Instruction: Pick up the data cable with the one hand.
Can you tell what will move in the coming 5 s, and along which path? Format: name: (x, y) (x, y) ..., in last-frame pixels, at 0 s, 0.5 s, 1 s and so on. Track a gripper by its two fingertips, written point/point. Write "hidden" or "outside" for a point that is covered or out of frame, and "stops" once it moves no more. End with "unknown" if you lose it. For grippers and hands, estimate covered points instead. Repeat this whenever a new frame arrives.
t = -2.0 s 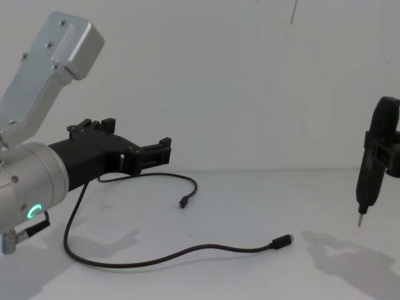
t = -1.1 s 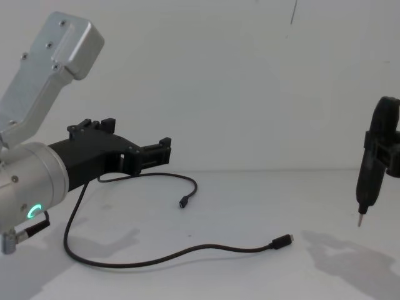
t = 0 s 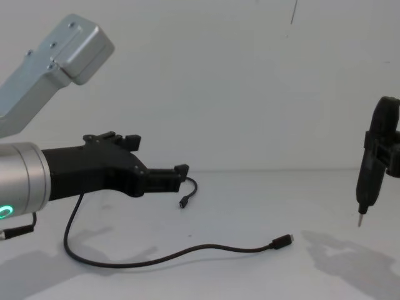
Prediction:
black data cable: (159, 227) (159, 227) (159, 227) (159, 227) (159, 227) (159, 227) (159, 227) (159, 227) (159, 227) (161, 224) (171, 213)
black voltage tester pen: (377, 156) (377, 156) (377, 156) (377, 156) (377, 156) (377, 156) (377, 156) (377, 156) (377, 156) (377, 153) (380, 126)
left gripper: (134, 142)/(183, 171) (159, 161)/(197, 200) (174, 177)/(208, 213) (189, 193)/(220, 226) (200, 208)/(229, 239) (199, 215)/(225, 247) (197, 222)/(222, 256) (197, 230)/(219, 263) (202, 239)/(213, 257) (207, 239)/(212, 248) (217, 219)/(221, 226)
right gripper: (371, 141)/(381, 136) (371, 141)/(381, 136) (371, 141)/(381, 136) (371, 141)/(381, 136) (371, 141)/(381, 136) (371, 141)/(381, 136) (371, 141)/(381, 136) (371, 141)/(381, 136) (371, 141)/(381, 136) (372, 137)/(382, 132) (381, 108)/(389, 104)

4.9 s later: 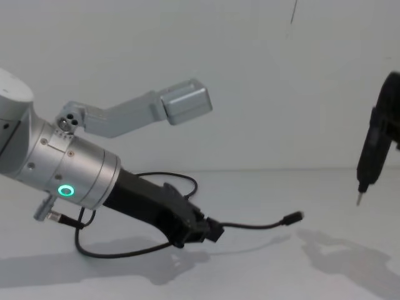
black data cable: (168, 217) (182, 197) (186, 190) stops
black voltage tester pen: (379, 133) (384, 99) (386, 91) (383, 91) (381, 91) (378, 91) (375, 90) (373, 89) (371, 89) (373, 91) (379, 93)
left gripper: (214, 226)/(219, 232) (226, 194)/(230, 200) (231, 182)/(234, 188) (231, 180)/(234, 186) (232, 178)/(235, 185) stops
right gripper: (377, 118)/(386, 113) (395, 70)/(398, 65) outside outside outside (392, 63)/(396, 60) (388, 63)/(394, 60) (385, 62)/(392, 59) (383, 61)/(390, 59) (386, 64)/(392, 62) (391, 65)/(396, 62)

